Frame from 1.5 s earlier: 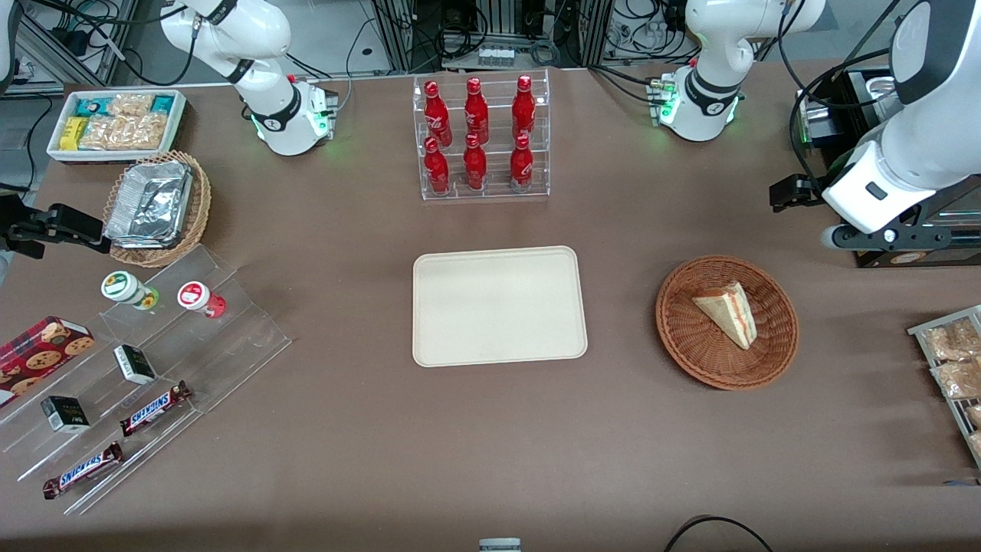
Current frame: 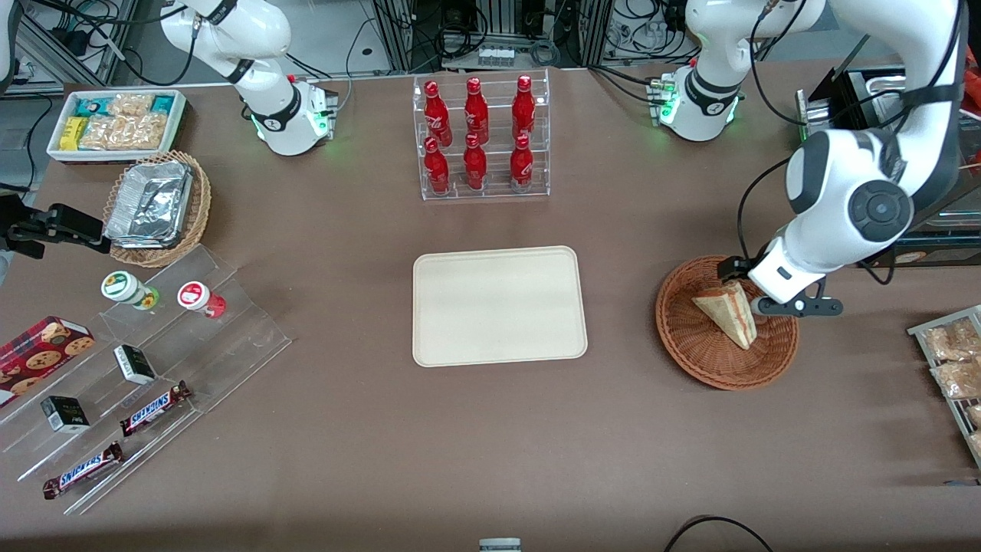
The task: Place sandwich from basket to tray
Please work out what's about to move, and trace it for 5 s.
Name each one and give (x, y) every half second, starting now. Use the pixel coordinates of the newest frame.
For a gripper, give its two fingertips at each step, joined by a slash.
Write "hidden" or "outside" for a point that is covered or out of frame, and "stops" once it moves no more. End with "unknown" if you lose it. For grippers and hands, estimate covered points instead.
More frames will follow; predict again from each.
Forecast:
triangular sandwich: (730, 313) (730, 313) (730, 313) (730, 313) (730, 313) (729, 312) (711, 302) (622, 306) (551, 302) (517, 303) (503, 306)
gripper: (726, 279)/(773, 280) (724, 295)/(764, 278) (720, 307)/(756, 285) (715, 309)/(749, 287) (713, 309)/(741, 291) (721, 303)/(731, 297) (709, 284)/(716, 281) (616, 277)/(624, 275) (548, 274)/(555, 273) (501, 272)/(508, 272) (503, 285)/(509, 284)

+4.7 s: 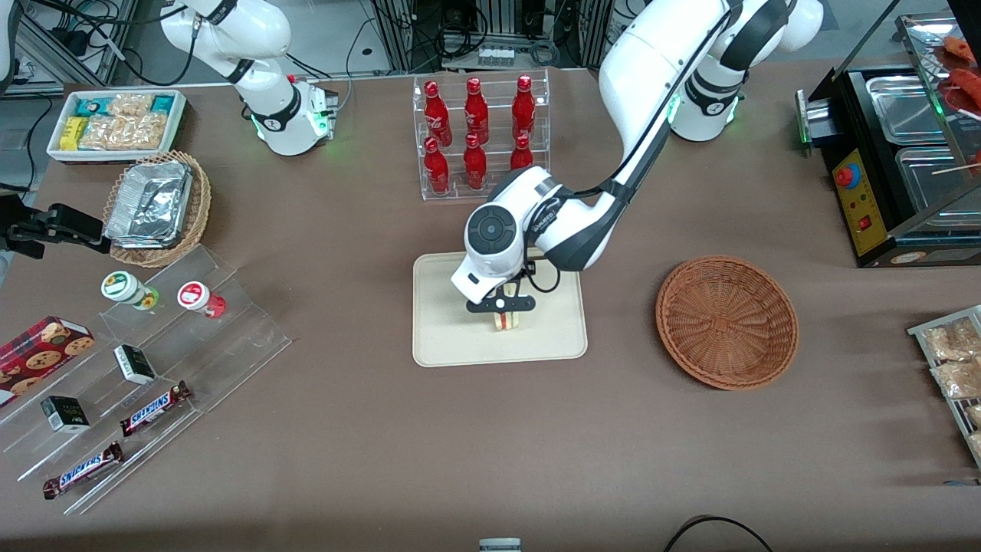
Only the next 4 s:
gripper: (501, 278)/(507, 278) (502, 287)/(509, 287) (500, 291)/(506, 291) (499, 293)/(506, 293) (492, 295)/(514, 292) (478, 292)/(519, 287) (477, 271)/(524, 269) (532, 289)/(582, 294) (633, 291)/(687, 300)

